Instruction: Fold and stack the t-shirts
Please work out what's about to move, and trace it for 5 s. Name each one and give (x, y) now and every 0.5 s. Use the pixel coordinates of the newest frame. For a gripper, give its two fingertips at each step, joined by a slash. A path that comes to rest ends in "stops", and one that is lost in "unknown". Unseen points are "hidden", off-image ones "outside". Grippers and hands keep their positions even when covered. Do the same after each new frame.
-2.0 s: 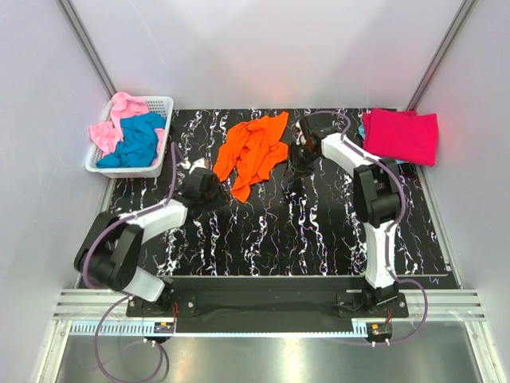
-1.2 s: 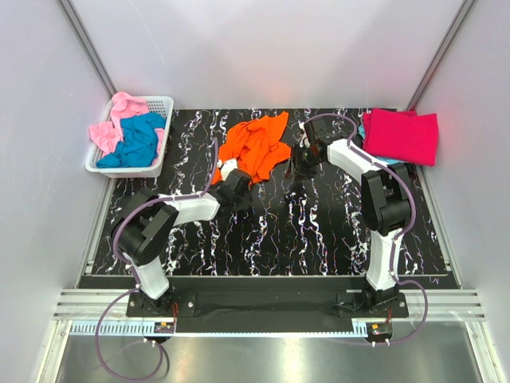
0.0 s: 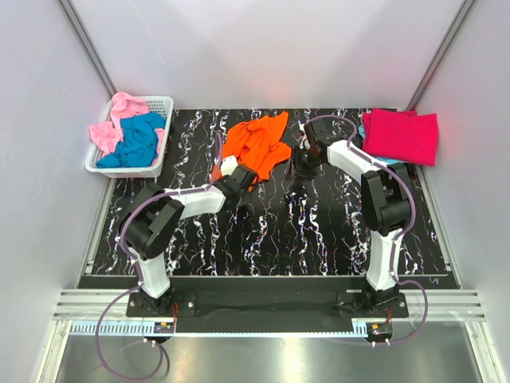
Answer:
orange t-shirt: (253, 152) (253, 152) (253, 152) (253, 152) (254, 156) (234, 186) (239, 178) (239, 168) (240, 184) (240, 194) (240, 198)
robot's left gripper: (243, 198)/(244, 197) (239, 198)/(253, 193) (239, 198)/(249, 195) (239, 198)/(242, 197) (231, 204)/(231, 204) (222, 141)/(222, 141) (242, 76)/(243, 76) (214, 103)/(214, 103) (204, 211)/(204, 211) (212, 249)/(212, 248) (210, 256)/(210, 256)
robot's right gripper: (287, 180)/(294, 181) (287, 180)/(295, 181) (287, 180)/(295, 181) (287, 178)/(294, 179) (288, 182)/(295, 183) (294, 192)/(301, 194) (294, 199)/(301, 201) (296, 193)/(303, 195) (287, 176)/(294, 178) (269, 155)/(275, 157) (266, 155)/(272, 157)

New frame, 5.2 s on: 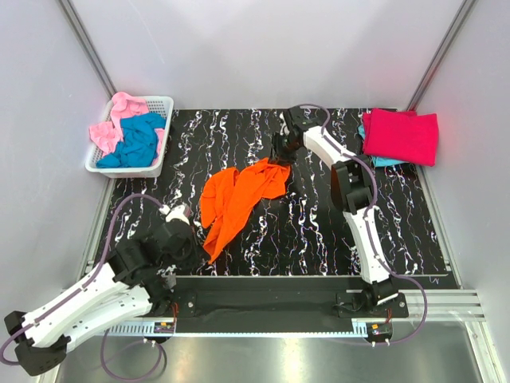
orange t-shirt: (240, 199) (245, 210) (272, 203) (271, 167) (267, 146) (276, 171) (269, 200) stops
robot's left gripper: (209, 256)/(210, 256) (207, 253)/(207, 253) (204, 212)/(204, 212) (171, 134)/(171, 134) (196, 95)/(196, 95) (206, 153)/(206, 153) (211, 213)/(211, 213) stops
robot's right gripper: (268, 166)/(276, 168) (288, 204)/(288, 204) (315, 178)/(315, 178) (331, 138)/(331, 138) (321, 100)/(321, 100) (317, 170)/(339, 178) (318, 202)/(333, 208) (329, 206)/(343, 212) (334, 206)/(345, 213) (334, 212)/(344, 218) (340, 215)/(340, 215)

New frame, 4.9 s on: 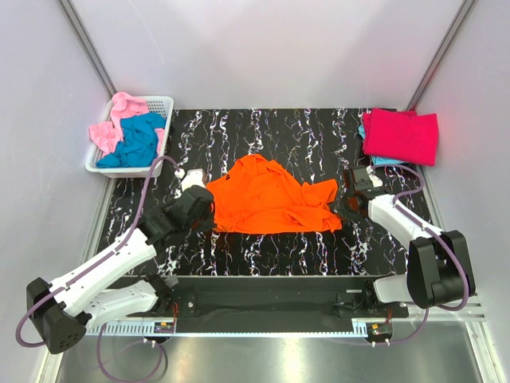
orange t-shirt: (269, 200) (273, 198) (275, 180) (277, 161) (264, 114) (261, 160) (269, 181) (273, 172) (267, 142) (259, 124) (257, 138)
robot's left gripper: (212, 217)/(212, 217) (201, 205)/(201, 205) (175, 115)/(175, 115) (186, 93)/(186, 93) (175, 68)/(175, 68) (181, 166)/(181, 166) (183, 180)/(183, 180) (197, 149)/(197, 149) (180, 115)/(180, 115) (158, 80)/(159, 80) (144, 98)/(144, 98)
robot's right gripper: (339, 215)/(339, 215) (359, 187)/(359, 187) (386, 133)/(386, 133) (364, 98)/(364, 98) (360, 73)/(360, 73) (361, 171)/(361, 171) (361, 179)/(361, 179) (347, 156)/(347, 156) (350, 98)/(350, 98) (364, 84)/(364, 84) (390, 87)/(390, 87)

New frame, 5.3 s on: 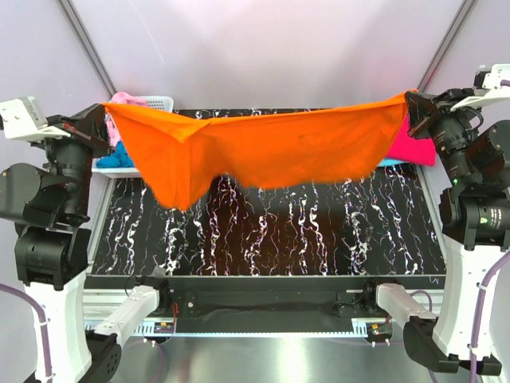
orange t-shirt: (255, 148) (271, 166) (260, 134) (259, 130) (274, 168) (275, 176) (276, 176) (276, 176) (277, 171) (277, 168) (277, 166)
robot's left gripper: (101, 101)/(101, 101) (156, 73)/(156, 73) (149, 53)/(149, 53) (169, 127)/(169, 127) (196, 225)/(196, 225) (187, 228)/(188, 228) (189, 212)/(189, 212) (185, 218)/(185, 218) (189, 188)/(189, 188) (192, 166)/(192, 166) (197, 155)/(199, 154)
robot's right gripper: (410, 90)/(410, 90) (378, 81)/(378, 81) (373, 66)/(373, 66) (355, 143)/(355, 143) (349, 217)/(349, 217) (354, 224)/(354, 224) (359, 210)/(359, 210) (359, 214)/(359, 214) (362, 191)/(362, 191) (359, 181)/(359, 181) (352, 170)/(362, 178)

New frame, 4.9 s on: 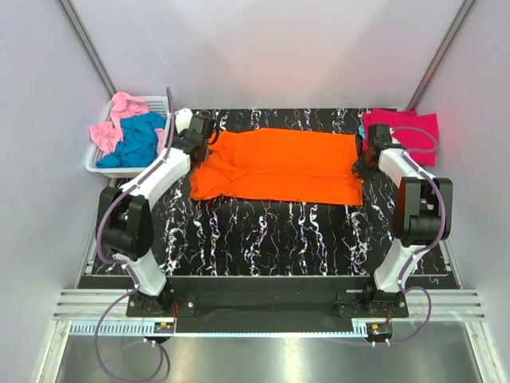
orange t-shirt: (277, 166) (277, 166) (277, 166) (277, 166) (277, 168) (276, 186) (279, 191) stops
robot's left gripper: (195, 154)/(195, 154) (186, 162)/(194, 158) (204, 175)/(207, 173) (211, 197)/(212, 197) (201, 204)/(202, 204) (191, 245)/(191, 245) (195, 227)/(196, 226) (217, 200)/(223, 197) (227, 198)/(233, 195) (226, 201)/(233, 198) (228, 206)/(233, 204)
robot's right gripper: (355, 174)/(358, 176) (353, 168)/(363, 177) (344, 187)/(351, 193) (333, 192)/(339, 197) (336, 199)/(341, 202) (340, 222)/(342, 224) (344, 213)/(349, 216) (315, 204)/(319, 205) (315, 207)/(319, 209) (316, 208)/(320, 210) (318, 211)/(322, 213)

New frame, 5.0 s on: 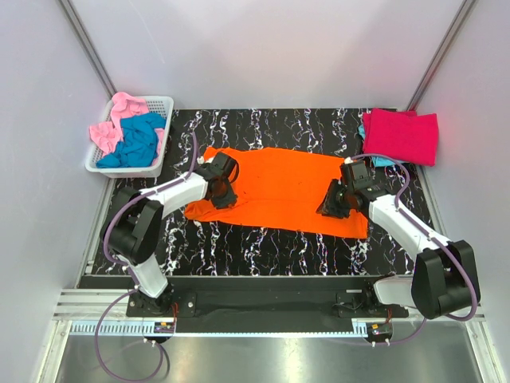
robot's left gripper: (228, 206)/(233, 204) (232, 205)/(232, 205) (235, 198)/(235, 197) (240, 171)/(242, 171) (229, 203)/(234, 202) (229, 204)/(235, 202) (230, 207)/(235, 206) (233, 205)/(233, 205) (244, 180)/(244, 180) (243, 185)/(249, 184) (226, 191)/(233, 190)

